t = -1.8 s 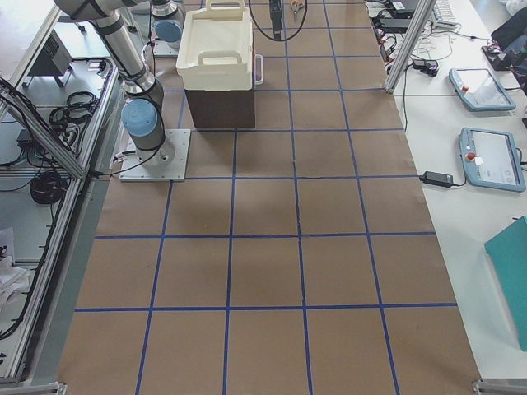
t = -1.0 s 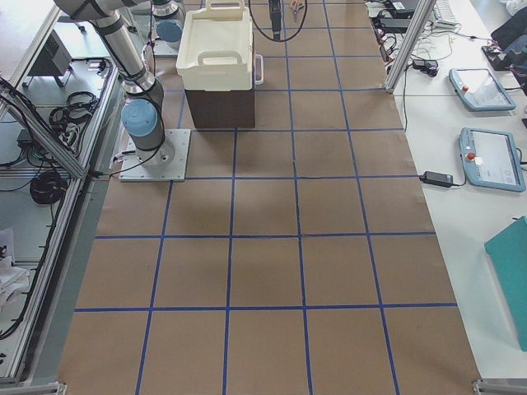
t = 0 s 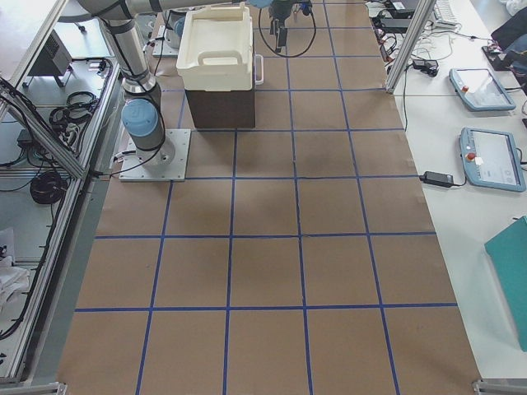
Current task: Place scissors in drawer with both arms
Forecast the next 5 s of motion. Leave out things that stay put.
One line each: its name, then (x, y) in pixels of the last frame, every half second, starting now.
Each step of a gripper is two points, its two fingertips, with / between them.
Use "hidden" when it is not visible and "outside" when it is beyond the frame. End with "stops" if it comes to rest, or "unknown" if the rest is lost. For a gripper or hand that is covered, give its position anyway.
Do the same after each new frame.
robot's left gripper: outside outside outside (298, 3)/(283, 2) (302, 6)/(287, 6) (301, 9)/(287, 9) (301, 10)/(287, 10) (299, 12)/(288, 12) (298, 12)/(293, 12) stops
robot's right gripper: (273, 36)/(277, 52) (266, 41)/(279, 56) (261, 52)/(279, 64) (268, 61)/(289, 67) (264, 66)/(284, 69) (261, 68)/(281, 72) (260, 69)/(279, 74) (259, 70)/(278, 75) (260, 72)/(278, 77) stops

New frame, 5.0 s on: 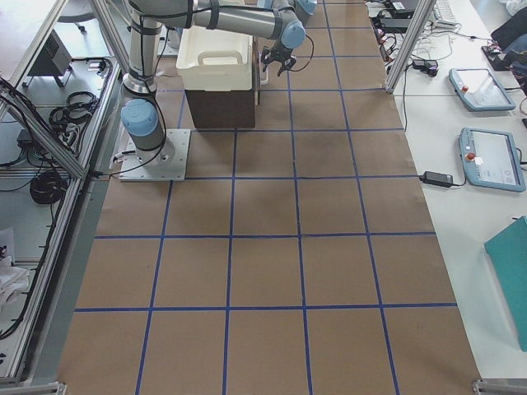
wooden drawer with white handle: (239, 73) (243, 73) (248, 73) (255, 73) (260, 73) (264, 73) (269, 73) stops
robot's right gripper: (263, 72)/(277, 77) (270, 70)/(282, 74) (275, 70)/(287, 74) (281, 71)/(293, 74) (286, 71)/(298, 73) (290, 70)/(302, 73) (295, 69)/(306, 71) (298, 70)/(309, 72) (302, 72)/(313, 74) (305, 72)/(315, 74) (300, 71)/(312, 73)

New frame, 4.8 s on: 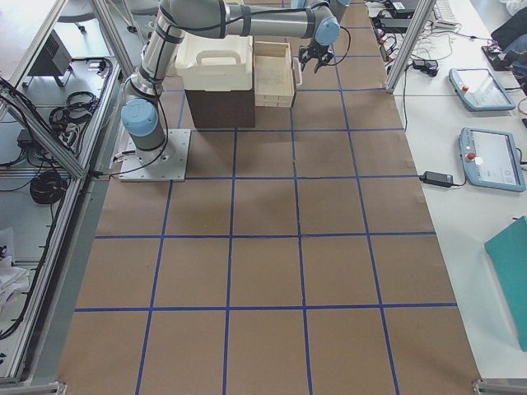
orange-handled scissors: hidden hidden hidden hidden hidden hidden (285, 30) (283, 34) (281, 38) (279, 42) (278, 49)
robot's left gripper: (300, 6)/(295, 6) (300, 5)/(295, 5) (300, 5)/(295, 5) (300, 5)/(295, 4) (299, 2)/(294, 2) outside outside (290, 3)/(284, 2) (285, 23)/(278, 23) (282, 40)/(276, 40) (280, 52)/(273, 52)
robot's right gripper: (302, 71)/(314, 73) (296, 72)/(308, 75) (296, 75)/(307, 77) (300, 75)/(311, 77) (304, 75)/(316, 76) (306, 75)/(318, 75) (306, 65)/(326, 68) (301, 61)/(322, 70) (287, 66)/(302, 81) (285, 57)/(284, 75) (288, 47)/(285, 63)

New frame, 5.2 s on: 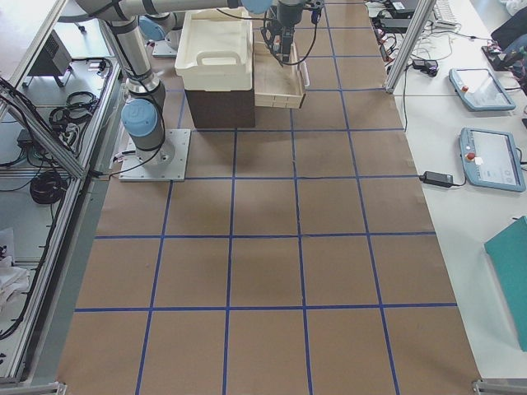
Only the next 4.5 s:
orange-handled scissors: (277, 52) (275, 57) (274, 62) (273, 66) (273, 69) stops
robot's left gripper: (279, 55)/(272, 55) (279, 61)/(272, 61) (277, 64)/(270, 64) (277, 66)/(270, 66) (277, 68)/(270, 68) (286, 55)/(268, 56) (295, 8)/(277, 12) outside outside outside

